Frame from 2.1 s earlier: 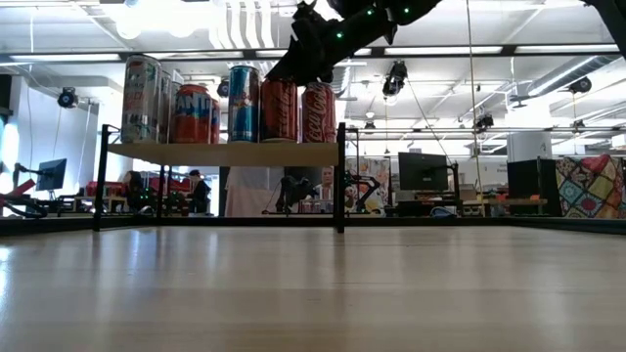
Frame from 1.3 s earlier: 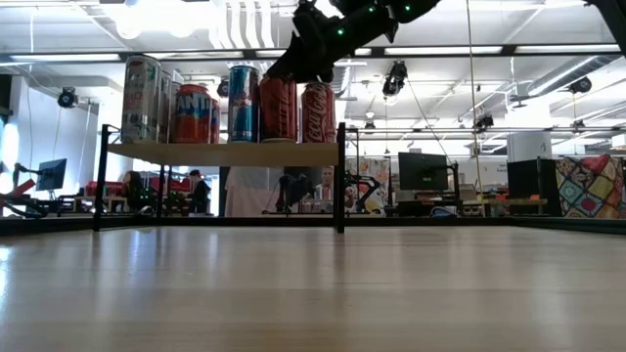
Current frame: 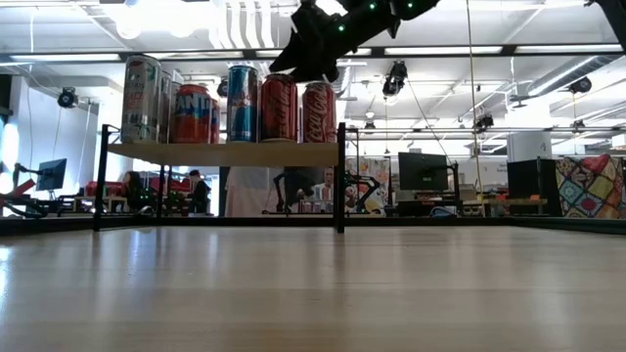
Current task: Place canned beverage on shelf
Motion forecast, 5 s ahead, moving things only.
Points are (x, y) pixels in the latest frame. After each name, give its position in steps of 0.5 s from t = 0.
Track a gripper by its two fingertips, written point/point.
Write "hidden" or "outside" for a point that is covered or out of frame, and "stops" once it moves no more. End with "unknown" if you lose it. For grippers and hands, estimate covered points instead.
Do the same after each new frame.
robot's left gripper: outside outside outside (281, 11)/(281, 11) (283, 27)/(283, 27) (277, 11)/(277, 11) outside outside stops
robot's right gripper: (273, 70)/(284, 81) (290, 37)/(298, 49) (321, 55)/(321, 55) (348, 94)/(349, 94) (348, 98)/(348, 98) (343, 77)/(343, 77) (333, 79)/(333, 79) (339, 117)/(339, 117) (332, 118)/(332, 119) (326, 116)/(326, 116) (319, 112)/(319, 113)

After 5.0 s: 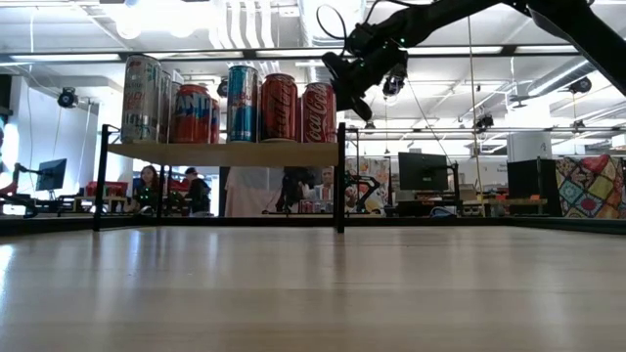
robot's left gripper: outside outside outside outside outside outside outside outside (286, 35)/(286, 35) (293, 64)/(293, 64) (295, 72)/(295, 72)
robot's right gripper: (319, 112)/(319, 113) (316, 109)/(316, 109) (320, 108)/(320, 108) (327, 106)/(327, 106) (318, 105)/(318, 105) (314, 103)/(314, 103) (312, 101)/(312, 101) (325, 87)/(325, 87) (341, 76)/(341, 76) (344, 70)/(344, 70) (351, 67)/(351, 67)

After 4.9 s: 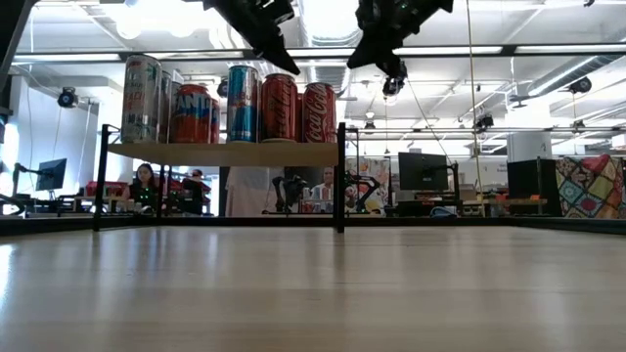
robot's left gripper: (295, 70)/(295, 70) (293, 76)/(293, 76) (295, 89)/(295, 89) (294, 91)/(294, 91) (290, 92)/(290, 92) (285, 91)/(285, 91) (282, 92)/(282, 92) (287, 88)/(287, 88) (288, 91)/(288, 91) (282, 90)/(282, 90) (277, 92)/(277, 92)
robot's right gripper: (348, 65)/(348, 65) (355, 69)/(355, 69) stops

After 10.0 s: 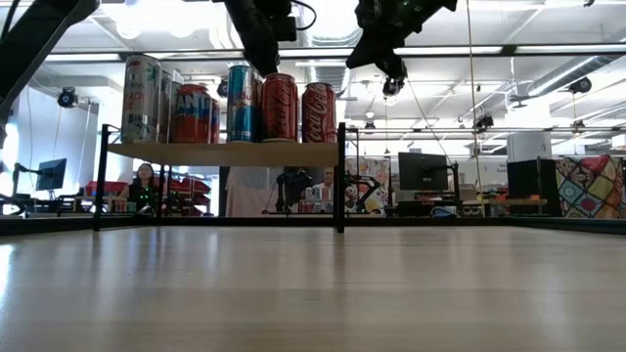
robot's left gripper: (276, 89)/(276, 89) (273, 88)/(273, 88) (274, 84)/(274, 84) (279, 48)/(279, 48) outside outside outside outside outside stops
robot's right gripper: (347, 65)/(347, 65) (347, 65)/(347, 65) (347, 65)/(347, 65) (339, 51)/(339, 51) (347, 27)/(347, 27) (345, 25)/(345, 25) outside outside outside (203, 4)/(203, 4) outside

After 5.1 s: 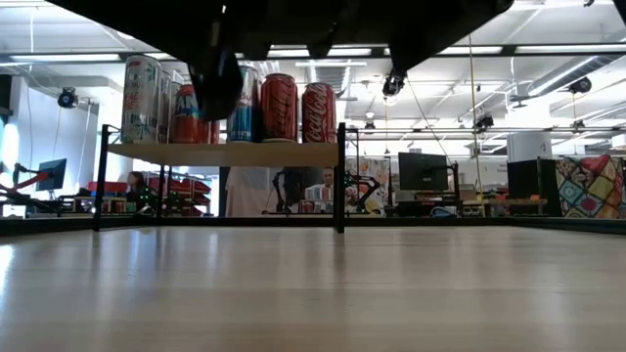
red Coca-Cola can: hidden hidden hidden hidden hidden hidden (29, 72) (183, 36) (280, 32) (293, 39) (294, 49)
robot's left gripper: outside outside outside outside outside outside outside outside outside outside (198, 13)/(198, 13)
robot's right gripper: outside outside outside/(45, 112) outside outside outside outside outside outside/(283, 6) (289, 8)/(291, 36) (287, 19)/(295, 47)

